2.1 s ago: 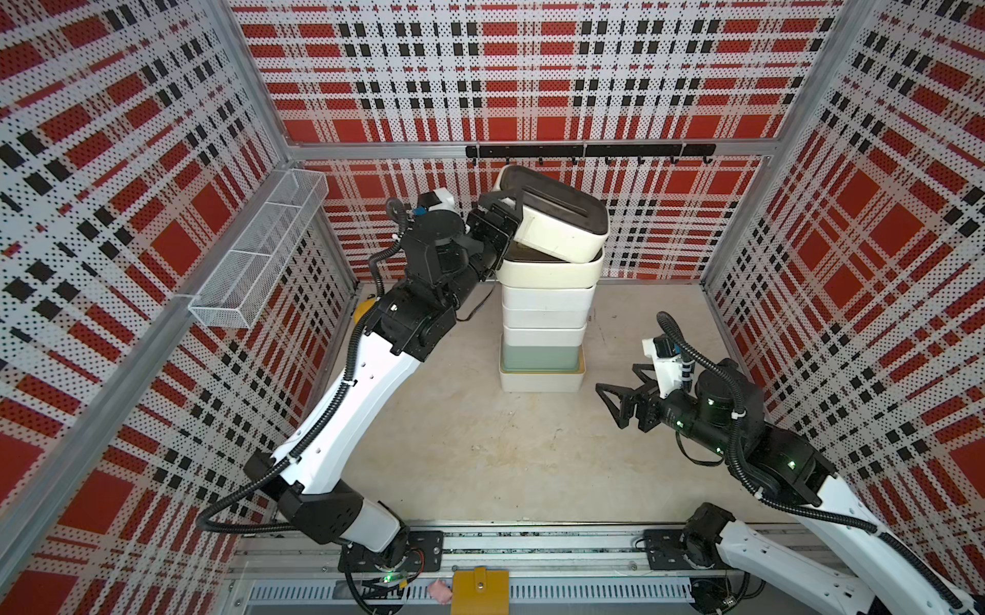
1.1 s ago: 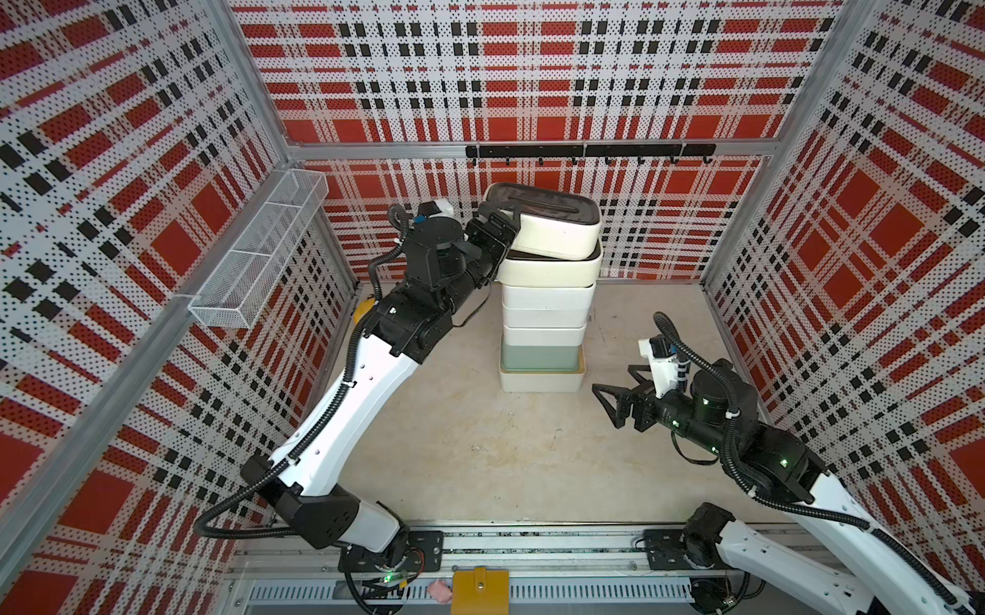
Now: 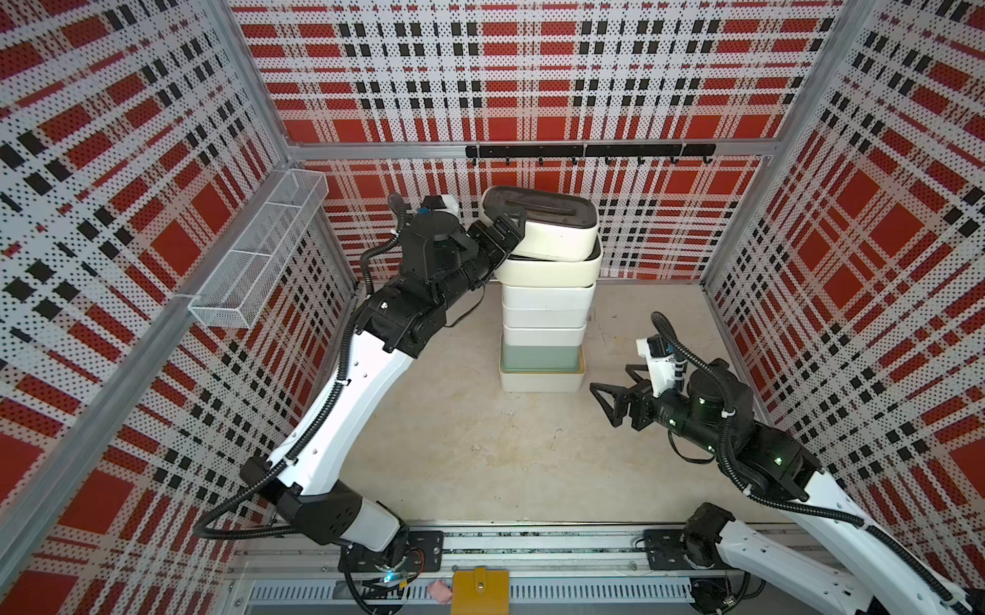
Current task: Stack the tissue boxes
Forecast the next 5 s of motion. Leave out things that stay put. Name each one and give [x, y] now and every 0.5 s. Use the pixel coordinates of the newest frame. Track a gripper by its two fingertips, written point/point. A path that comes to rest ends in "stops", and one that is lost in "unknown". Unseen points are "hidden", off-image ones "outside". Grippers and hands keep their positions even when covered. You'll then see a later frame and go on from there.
robot's left gripper: [496, 245]/[522, 211] [494, 246]/[523, 212] [492, 247]/[521, 214] [490, 250]/[519, 217] [490, 252]/[518, 220] [490, 252]/[519, 221] [490, 251]/[519, 220] [487, 246]/[513, 213] [480, 245]/[504, 212] [462, 250]/[485, 218] [431, 227]/[454, 200]
robot's right gripper: [591, 385]/[625, 368] [591, 385]/[625, 369] [591, 385]/[625, 369] [591, 382]/[624, 365] [599, 365]/[633, 349] [603, 347]/[638, 330] [595, 347]/[630, 331] [591, 348]/[625, 331] [591, 347]/[625, 331] [609, 323]/[651, 315] [642, 264]/[680, 276]

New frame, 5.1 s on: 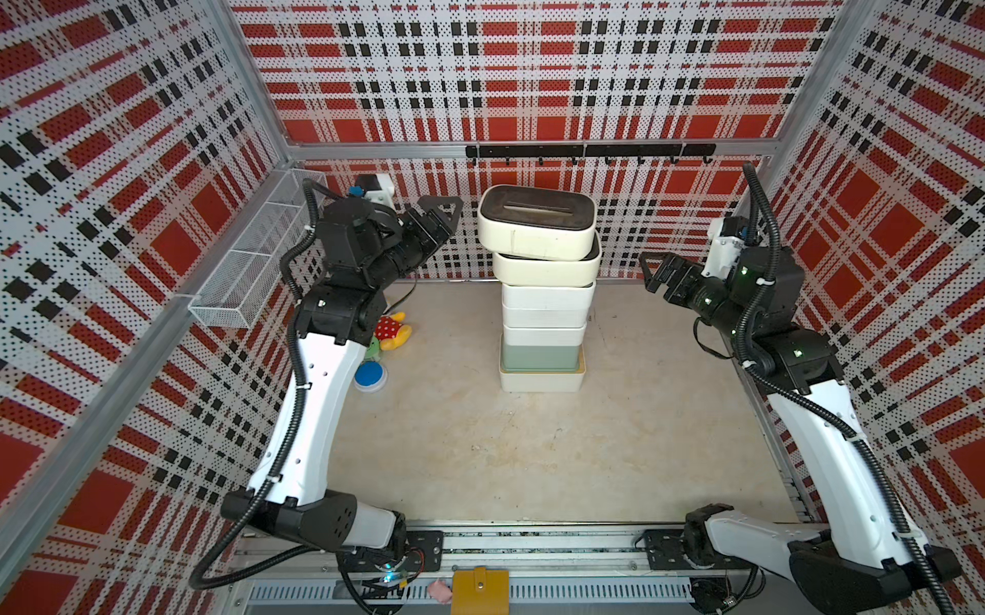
robot's left gripper: [439, 225]/[461, 202] [457, 213]/[468, 203] [473, 215]/[485, 206] [477, 218]/[490, 210] [478, 223]/[492, 215] [470, 223]/[485, 214] [437, 226]/[453, 219] [424, 311]/[459, 310] [393, 369]/[436, 358] [361, 377]/[403, 359] [382, 378]/[422, 371]
robot's right gripper: [640, 256]/[677, 269] [622, 238]/[655, 250] [614, 234]/[644, 245] [610, 230]/[641, 240] [611, 228]/[641, 239] [613, 227]/[643, 239] [642, 225]/[676, 236] [663, 280]/[698, 283] [654, 338]/[695, 345] [658, 356]/[701, 365] [663, 367]/[705, 376]

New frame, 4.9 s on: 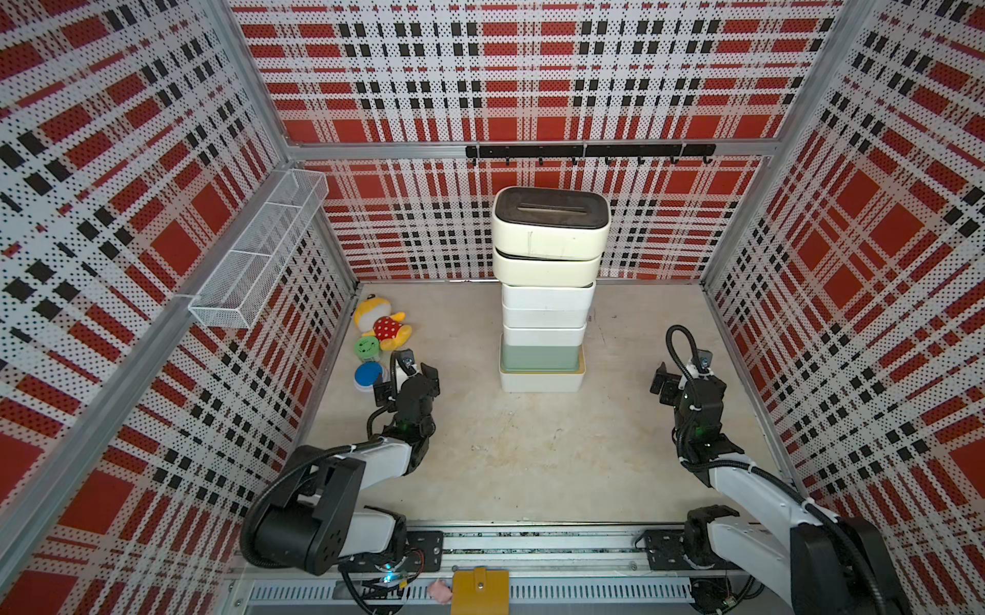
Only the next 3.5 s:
robot's right gripper: [664, 364]/[707, 373] [656, 362]/[696, 369] [645, 352]/[683, 354] stops

